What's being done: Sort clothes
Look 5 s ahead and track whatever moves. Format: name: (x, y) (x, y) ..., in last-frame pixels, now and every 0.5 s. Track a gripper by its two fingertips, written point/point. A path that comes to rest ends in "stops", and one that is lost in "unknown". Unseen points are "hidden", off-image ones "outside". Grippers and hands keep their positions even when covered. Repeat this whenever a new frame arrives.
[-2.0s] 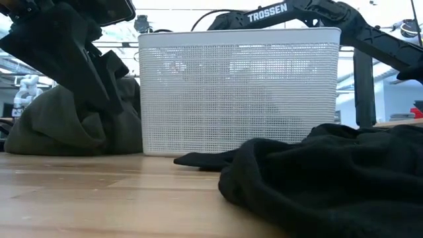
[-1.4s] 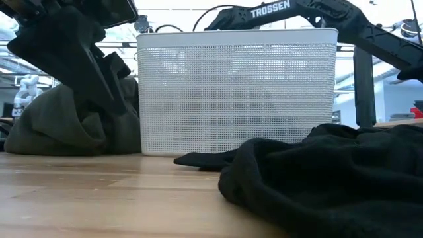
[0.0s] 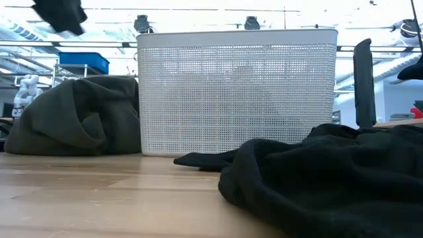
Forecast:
white mesh laundry basket: (237, 93) (237, 93) (237, 93) (237, 93) (237, 93) (238, 94) (240, 99) (243, 103) stops
olive green hoodie: (85, 119) (85, 119) (85, 119) (85, 119) (85, 120) (86, 115) (90, 102) (94, 89) (92, 86) (89, 82) (86, 78)
left gripper: (59, 32)/(81, 35) (44, 77)/(50, 77) (45, 84)/(58, 81) (49, 92)/(67, 87) (67, 102)/(81, 99) (78, 108)/(89, 106) outside outside outside outside outside
right gripper: outside outside outside (277, 44)/(285, 49) (256, 69)/(267, 78) (241, 88)/(253, 98) (234, 99)/(245, 104) (227, 110)/(238, 110) (193, 118)/(206, 121) (159, 127)/(174, 133) (126, 136)/(142, 144)

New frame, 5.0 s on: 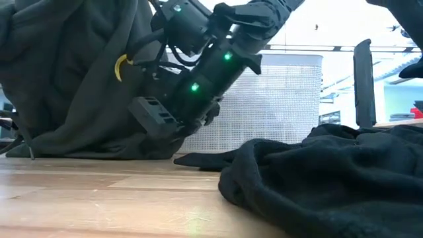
olive green hoodie: (86, 78) (100, 81) (124, 83) (161, 83) (198, 83) (202, 90) (202, 91) (202, 98) (202, 99) (205, 100) (211, 98)

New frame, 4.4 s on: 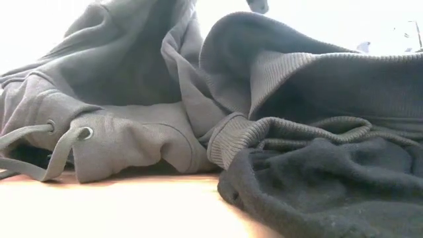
olive green hoodie: (204, 100) (210, 99) (216, 97) (226, 94) (240, 92) (254, 89) (254, 89) (250, 72) (245, 50) (221, 36) (182, 53)
left gripper: outside outside outside outside outside (235, 34)/(246, 9) (273, 49)/(281, 30) outside outside outside outside

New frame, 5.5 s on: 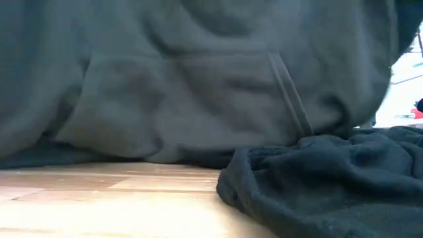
olive green hoodie: (188, 69) (198, 76) (202, 89) (199, 102) (197, 115) (195, 127) (195, 131) (192, 137) (192, 137) (192, 109) (135, 109)
left gripper: outside outside outside outside outside (90, 37)/(94, 34) (84, 19)/(88, 16) (84, 16)/(89, 13) (84, 15)/(89, 12) (94, 9)/(99, 7) outside
right gripper: outside outside outside outside outside (323, 66)/(331, 70) (325, 77)/(339, 86) (354, 136)/(377, 142) (364, 129)/(371, 132) outside outside

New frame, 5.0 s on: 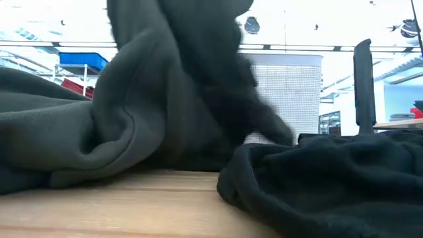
olive green hoodie: (135, 109) (131, 120) (128, 125) (126, 119) (123, 116) (120, 115) (118, 112) (112, 100) (99, 104) (91, 108) (82, 108)
left gripper: outside outside outside (39, 89)/(55, 85) (33, 94)/(49, 88) (25, 95)/(41, 91) (20, 96)/(36, 91) (10, 83)/(23, 79) (19, 48)/(27, 42) outside outside
right gripper: outside outside (64, 80)/(75, 86) (87, 59)/(101, 67) (217, 84)/(228, 90) (253, 126)/(265, 132) (254, 132)/(260, 136) (195, 18)/(200, 22) (123, 39)/(130, 44) (61, 56)/(68, 61) (36, 65)/(43, 70)

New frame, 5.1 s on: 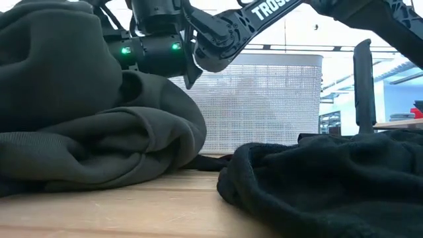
olive green hoodie: (81, 108) (79, 109) (78, 110) (76, 111) (73, 114) (71, 117) stops
left gripper: outside outside outside outside outside outside outside outside (30, 56)/(40, 53) (26, 63)/(36, 59) (36, 73)/(46, 69)
right gripper: (33, 66)/(40, 71) (55, 48)/(64, 57) (76, 30)/(88, 43) (98, 12)/(112, 28) (69, 29)/(79, 42) (40, 46)/(47, 56) (23, 55)/(28, 64) (21, 50)/(28, 64) (20, 46)/(28, 63) (23, 50)/(30, 63) (32, 59)/(36, 68)

